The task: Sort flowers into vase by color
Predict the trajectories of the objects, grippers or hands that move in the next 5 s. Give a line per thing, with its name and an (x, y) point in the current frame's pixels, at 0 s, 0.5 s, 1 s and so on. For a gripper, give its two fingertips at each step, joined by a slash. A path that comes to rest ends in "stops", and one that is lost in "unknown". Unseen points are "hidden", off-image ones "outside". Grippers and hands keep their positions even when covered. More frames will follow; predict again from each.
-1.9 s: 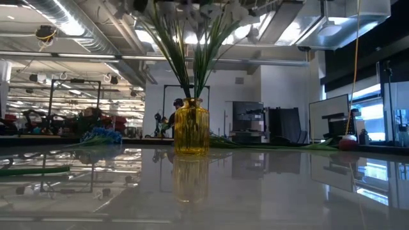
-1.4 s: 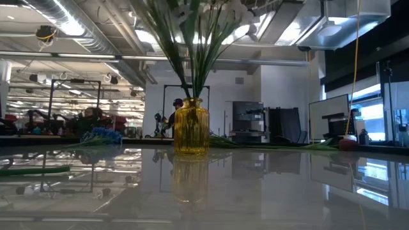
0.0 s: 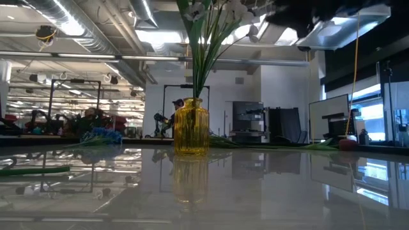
white flower bunch: hidden hidden hidden hidden (95, 152) (95, 152) (108, 155) (131, 160) (112, 129) (97, 27) (135, 2)
robot's left gripper: outside outside outside outside outside outside (65, 98)/(81, 77) (110, 161)/(130, 150) (133, 144)/(134, 144) outside (139, 4)/(139, 4)
robot's right gripper: (273, 3)/(265, 21) outside outside outside outside/(135, 5) (185, 33)/(198, 50) outside/(226, 22) (223, 8)/(229, 27) (230, 14)/(234, 30) outside outside

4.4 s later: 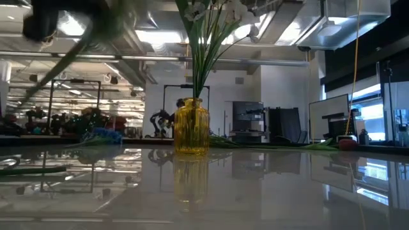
yellow glass vase: (192, 128) (192, 128) (192, 128) (192, 128) (192, 127) (191, 126) (198, 127) (213, 133) (219, 137) stops
white flower bunch: (89, 35) (127, 3) (162, 7) (180, 29) (192, 43) (201, 53) (237, 75) (264, 117) (267, 136) stops
white flower bunch: (210, 57) (210, 57) (210, 57) (210, 57) (210, 57) (222, 59) (254, 78) (281, 121) (288, 142) stops
yellow tulip: (197, 42) (197, 42) (197, 42) (197, 42) (201, 42) (221, 43) (268, 68) (300, 119) (307, 142) stops
yellow tulip: (204, 43) (204, 43) (204, 43) (204, 43) (207, 43) (222, 45) (264, 68) (294, 119) (299, 142) stops
robot's left gripper: (117, 15)/(117, 15) outside outside (180, 10)/(180, 10) (191, 9)/(191, 9) (201, 24)/(202, 22) (191, 37)/(195, 34) (176, 59)/(179, 55) (210, 81)/(220, 76) (215, 107)/(225, 104) (212, 101)/(221, 98)
robot's right gripper: outside outside outside outside outside outside outside outside (320, 72)/(314, 70) (318, 115)/(311, 104) (284, 92)/(282, 80)

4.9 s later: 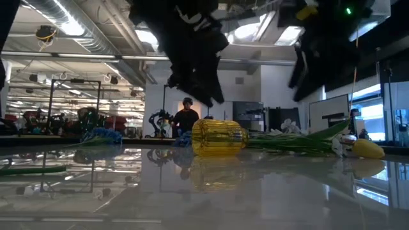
yellow glass vase: (219, 137) (219, 137) (219, 137) (220, 137) (220, 137) (218, 137) (215, 137) (242, 136) (263, 120) (272, 95) (276, 44)
white flower bunch: (267, 136) (267, 136) (267, 136) (268, 136) (268, 136) (269, 136) (268, 137) (289, 138) (305, 118) (305, 81) (285, 15)
white flower bunch: (288, 142) (288, 142) (288, 142) (288, 142) (289, 142) (291, 143) (290, 143) (310, 142) (324, 119) (321, 82) (295, 15)
yellow tulip: (307, 142) (307, 142) (307, 142) (307, 142) (307, 142) (311, 142) (310, 142) (328, 142) (338, 119) (331, 81) hidden
yellow tulip: (299, 142) (299, 142) (299, 142) (300, 142) (300, 142) (303, 143) (302, 143) (320, 143) (329, 118) (322, 78) hidden
robot's left gripper: (212, 106)/(222, 102) (196, 92)/(209, 87) (205, 103)/(220, 93) (214, 116)/(232, 112) (213, 141)/(229, 140) (202, 150)/(217, 153) (206, 152)/(222, 157) (238, 158)/(255, 160) (285, 125)/(303, 116) (283, 102)/(299, 89) (285, 36)/(301, 20)
robot's right gripper: (295, 102)/(291, 89) (282, 73)/(279, 62) (327, 95)/(317, 94) (338, 102)/(322, 101) (337, 101)/(320, 101) (336, 100)/(320, 101) (335, 100)/(319, 101) (352, 92)/(335, 92) (375, 82)/(359, 80) (382, 52)/(367, 60) (403, 24)/(377, 48)

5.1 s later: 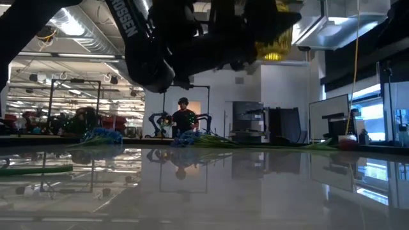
yellow glass vase: (276, 33) (264, 1) (259, 10) (252, 24) (258, 22) (258, 25) (256, 31) (244, 54) (219, 91) (206, 120) (204, 129)
white flower bunch: (280, 0) hidden hidden hidden hidden hidden hidden (257, 11) (232, 36) (219, 59) (216, 68)
white flower bunch: (289, 0) hidden hidden hidden hidden hidden hidden (270, 12) (247, 42) (233, 65) (231, 73)
yellow tulip: hidden hidden hidden hidden hidden hidden hidden hidden (251, 30) (239, 53) (237, 61)
yellow tulip: hidden hidden hidden hidden hidden hidden hidden hidden (241, 27) (228, 50) (225, 58)
robot's left gripper: (282, 29)/(298, 12) outside outside (261, 29)/(270, 9) (270, 17)/outside (270, 20)/(279, 0) (270, 27)/(282, 5) (219, 50)/(226, 34) (161, 46)/(160, 27) (157, 55)/(157, 34) (155, 54)/(154, 33)
robot's right gripper: (404, 23)/(377, 46) outside/(354, 20) outside/(329, 12) (313, 10)/(308, 26) outside/(262, 10) outside/(253, 5) outside/(253, 9) (243, 21)/(244, 30) (208, 64)/(213, 69) (197, 98)/(203, 100) (197, 107)/(203, 108)

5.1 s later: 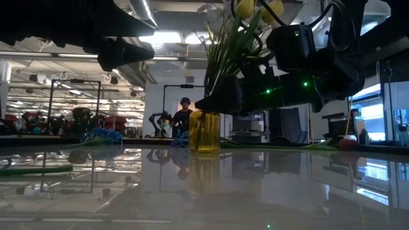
robot's left gripper: (155, 54)/(154, 33) (154, 55)/(154, 34) (154, 55)/(154, 34) (153, 55)/(150, 33) (151, 55)/(149, 33) (151, 53)/(148, 31) (152, 49)/(146, 26) (152, 53)/(149, 31) (136, 73)/(140, 58) (114, 106)/(126, 97) (90, 122)/(109, 117)
robot's right gripper: (196, 108)/(203, 109) (195, 107)/(204, 109) (195, 99)/(205, 102) (205, 108)/(215, 110) (243, 116)/(245, 114) (285, 94)/(281, 94) (305, 57)/(308, 64) (297, 80)/(308, 83) (275, 95)/(283, 98) (248, 131)/(253, 130) (251, 147)/(256, 145)

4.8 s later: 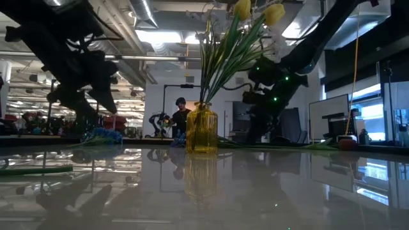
blue flower bunch: (214, 141) (214, 141) (248, 141) (301, 143) (305, 143) (310, 143) (320, 85) (331, 27) hidden hidden hidden
robot's left gripper: (98, 118)/(115, 113) (82, 128)/(102, 124) (74, 134)/(96, 130) (91, 124)/(111, 117) (109, 110)/(125, 100) (109, 103)/(123, 92) (109, 104)/(124, 92) (114, 100)/(129, 86) (118, 99)/(131, 81) (122, 92)/(132, 73) (126, 87)/(135, 64)
robot's right gripper: (247, 140)/(251, 139) (252, 151)/(256, 149) (271, 148)/(271, 148) (379, 131)/(379, 130) (321, 138)/(324, 136) (318, 151)/(318, 151) (306, 98)/(306, 98) (302, 26)/(302, 27) outside outside outside

